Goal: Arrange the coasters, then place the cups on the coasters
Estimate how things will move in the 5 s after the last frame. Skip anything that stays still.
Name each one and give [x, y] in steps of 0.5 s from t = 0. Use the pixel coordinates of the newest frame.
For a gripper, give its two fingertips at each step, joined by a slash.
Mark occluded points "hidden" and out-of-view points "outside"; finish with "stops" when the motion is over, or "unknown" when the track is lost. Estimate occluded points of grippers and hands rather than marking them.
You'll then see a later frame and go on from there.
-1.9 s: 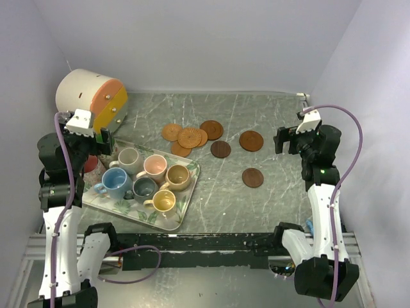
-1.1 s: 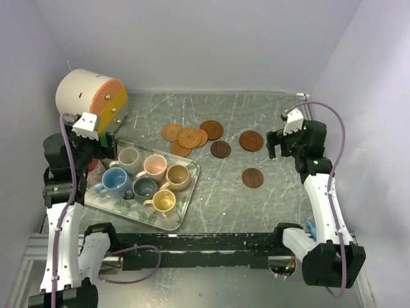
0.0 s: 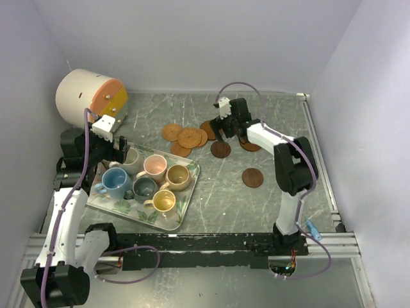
large brown wooden coaster: [211, 130] [211, 130] [213, 129] [224, 126] [228, 126] stops
robot's left gripper: [108, 137]/[129, 146] [113, 137]/[133, 147] [114, 139]/[133, 150] [115, 139]/[134, 151] [116, 141]/[134, 153] stops
robot's right gripper: [216, 136]/[232, 126] [211, 132]/[226, 125] [218, 126]/[229, 122] [228, 123]/[242, 119] [247, 129]/[262, 123] [239, 145]/[252, 138] [242, 134]/[252, 129] [243, 128]/[256, 122] [224, 128]/[236, 120] [217, 131]/[226, 124] [219, 127]/[228, 120]

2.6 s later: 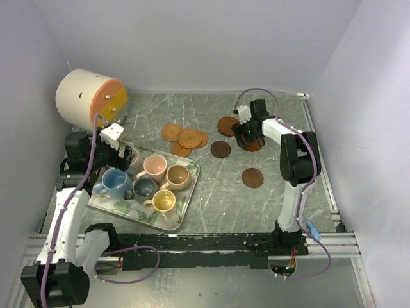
large brown wooden coaster: [251, 141] [252, 140] [252, 138] [253, 137] [253, 136] [253, 134] [254, 133] [254, 132] [255, 130] stops
small dark walnut coaster: [220, 150] [221, 149] [222, 149] [223, 149] [224, 148] [225, 148] [226, 148] [226, 147] stops
robot's right gripper: [239, 145]/[250, 138] [244, 129]/[253, 124] [242, 128]/[255, 122] [219, 131]/[231, 123] [217, 130]/[226, 123] [219, 127]/[228, 121] [219, 129]/[231, 121] [216, 152]/[227, 142] [215, 154]/[225, 144] [224, 151]/[233, 142] [226, 150]/[238, 140]

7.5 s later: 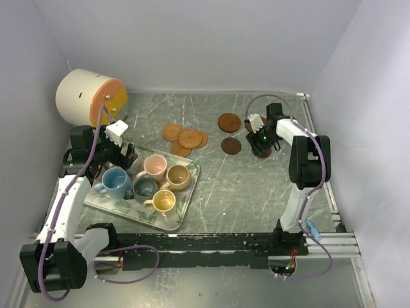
robot's right gripper: [255, 155]/[263, 148] [254, 154]/[263, 146] [252, 149]/[262, 141] [251, 152]/[261, 145] [250, 150]/[260, 142] [249, 147]/[259, 140] [249, 145]/[259, 138] [250, 135]/[262, 129] [249, 131]/[260, 126] [248, 128]/[258, 123] [246, 124]/[256, 119]

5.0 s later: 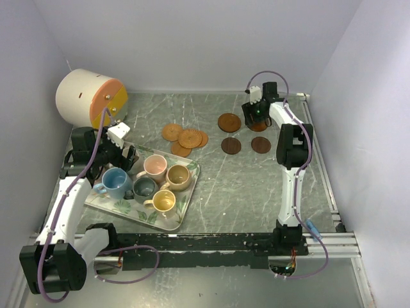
woven rattan coaster: [190, 138] [190, 138] [190, 138] [190, 138] [190, 138] [190, 138] [190, 138] [190, 138] [190, 138] [191, 139] [204, 152]
robot's right gripper: [246, 124]/[256, 119] [243, 121]/[255, 116] [226, 121]/[237, 114] [223, 130]/[233, 122] [223, 131]/[233, 123] [225, 131]/[234, 123] [224, 131]/[235, 123] [212, 124]/[223, 114] [190, 135]/[200, 125] [186, 143]/[193, 134] [199, 157]/[205, 147]

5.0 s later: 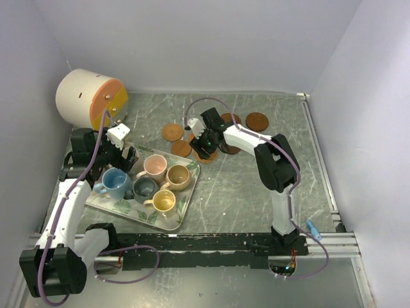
woven rattan coaster: [206, 153] [218, 164] [244, 174] [252, 172] [260, 170] [267, 169] [267, 169] hidden hidden hidden [267, 169]
light orange wooden coaster: [198, 139] [198, 139] [198, 139] [198, 139] [198, 139] [198, 139] [198, 139] [198, 139] [198, 139] [199, 140] [206, 146]
robot's right gripper: [201, 158]/[207, 149] [213, 169]/[219, 160] [238, 177]/[245, 169] [261, 177]/[269, 170] [261, 172]/[269, 165] [257, 160]/[268, 152] [213, 133]/[223, 123] [182, 135]/[191, 127] [187, 135]/[196, 128] [189, 139]/[198, 132] [202, 155]/[209, 148]

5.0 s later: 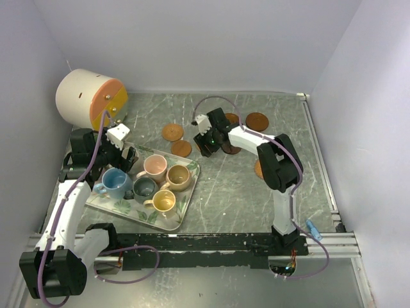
light orange wooden coaster: [206, 146] [207, 149] [225, 174] [234, 184] [241, 192] [240, 193] [239, 194] [238, 199] [241, 199] [248, 199] [263, 200]
robot's right gripper: [202, 155]/[209, 148] [206, 158]/[211, 153] [228, 184]/[230, 178] [241, 201]/[241, 195] [242, 196]/[242, 188] [244, 186]/[246, 178] [241, 193]/[243, 186] [233, 192]/[235, 181] [223, 200]/[224, 189] [238, 204]/[238, 194] [258, 203]/[259, 194]

